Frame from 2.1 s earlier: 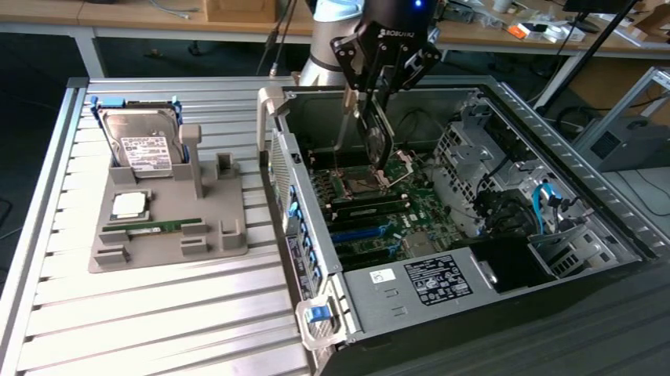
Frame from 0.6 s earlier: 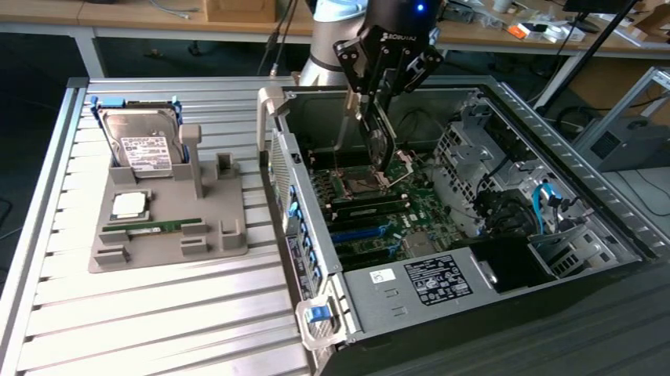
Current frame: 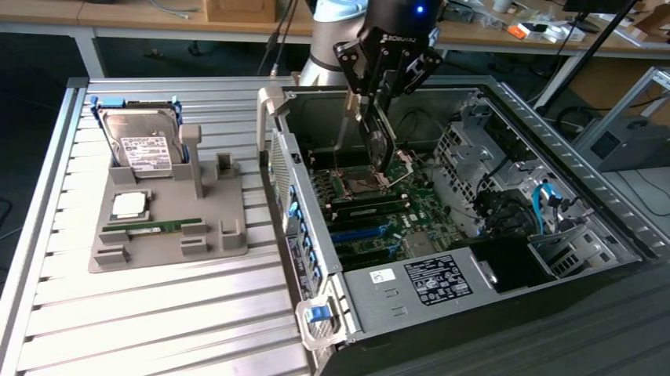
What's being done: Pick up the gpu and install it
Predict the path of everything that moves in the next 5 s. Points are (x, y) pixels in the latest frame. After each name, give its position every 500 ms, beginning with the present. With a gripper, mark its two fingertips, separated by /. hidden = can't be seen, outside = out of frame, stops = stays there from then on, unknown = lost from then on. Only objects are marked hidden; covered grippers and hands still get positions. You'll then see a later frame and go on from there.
graphics card with black fan: (371, 131) (371, 132) (370, 133) (370, 135) (370, 137) (369, 140) (368, 144) (368, 146) (370, 147) stops
gripper: (378, 115)/(366, 115) (378, 116)/(366, 116) (377, 117)/(366, 117) (377, 119)/(365, 119) (376, 122)/(365, 122) (375, 124)/(364, 125) (374, 130)/(362, 130) (374, 131)/(363, 131) (375, 133)/(364, 133) stops

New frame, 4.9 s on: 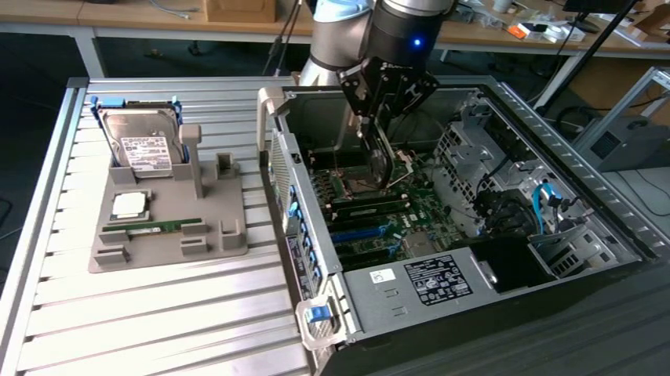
gripper: (379, 133)/(368, 134) (380, 134)/(369, 134) (381, 134)/(370, 134) (382, 134)/(371, 135) (383, 135)/(372, 135) (384, 135)/(373, 136) (385, 136)/(374, 136) (386, 137)/(375, 137) stops

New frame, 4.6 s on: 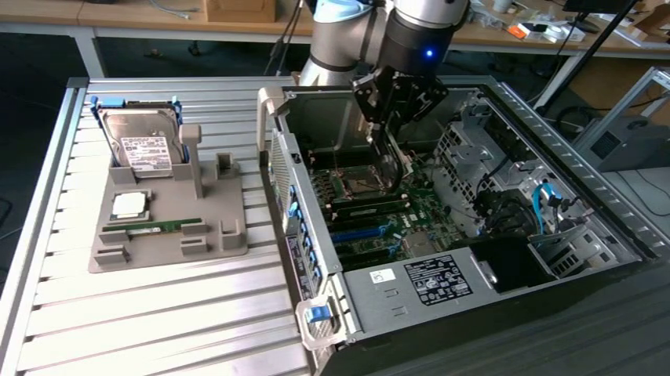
graphics card with black fan: (381, 155) (383, 156) (386, 157) (389, 159) (392, 159) (396, 160) stops
gripper: (389, 139)/(378, 139) (391, 141)/(380, 142) (393, 143)/(382, 144) (396, 147)/(386, 147) (400, 147)/(389, 148) (404, 147)/(393, 148) stops

